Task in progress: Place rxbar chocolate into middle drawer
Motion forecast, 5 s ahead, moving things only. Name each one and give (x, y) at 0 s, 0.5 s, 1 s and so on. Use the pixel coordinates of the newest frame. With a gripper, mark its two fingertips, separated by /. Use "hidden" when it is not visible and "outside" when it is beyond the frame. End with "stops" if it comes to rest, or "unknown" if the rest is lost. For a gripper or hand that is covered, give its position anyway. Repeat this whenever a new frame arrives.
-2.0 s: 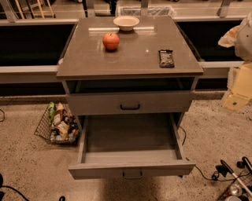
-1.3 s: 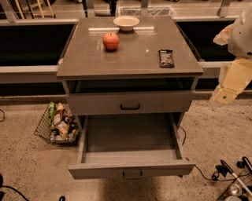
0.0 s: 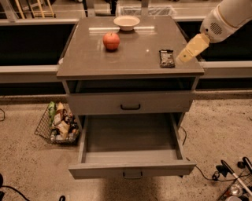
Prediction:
black rxbar chocolate bar: (167, 58) (167, 58) (167, 58) (167, 58) (167, 58) (167, 58) (167, 58) (167, 58) (167, 58) (162, 59) (160, 52)
robot gripper with yellow fingers: (178, 62)/(201, 31) (173, 58)/(199, 33) (169, 53)/(197, 35) (164, 50)/(195, 39) (158, 49)/(195, 48) (150, 51)/(189, 48) (145, 53)/(184, 49) (144, 55)/(180, 52) (147, 60)/(177, 55) (152, 58)/(169, 55) (153, 48)/(164, 47)

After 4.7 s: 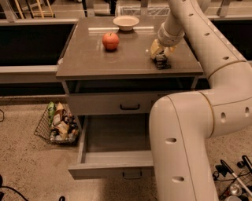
black rxbar chocolate bar: (161, 60) (160, 48) (160, 45) (158, 47) (151, 55) (146, 61) (142, 67) (138, 76) (134, 89) (132, 100) (131, 108)
robot gripper with yellow fingers: (153, 57)/(166, 55) (152, 44)/(164, 43) (152, 41)/(162, 39) (150, 43)/(160, 41) (143, 51)/(151, 48) (138, 59)/(144, 55) (134, 66)/(140, 61) (130, 76)/(135, 71) (126, 90)/(130, 84) (124, 101)/(128, 95) (124, 110)/(127, 104)

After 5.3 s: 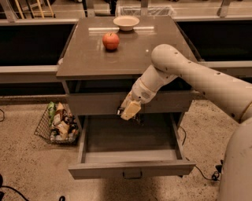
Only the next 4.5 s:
black rxbar chocolate bar: (130, 115) (128, 119) (126, 131) (126, 138) (126, 141) (133, 144) (139, 145) (142, 146) (143, 146) (144, 147)
robot gripper with yellow fingers: (123, 118)/(126, 112) (121, 122)/(124, 116) (119, 134)/(122, 128) (119, 140)/(121, 134) (119, 144)/(122, 138) (126, 147)/(129, 141) (132, 147)/(134, 142) (135, 147)/(137, 142) (137, 147)/(140, 141) (138, 147)/(141, 142)

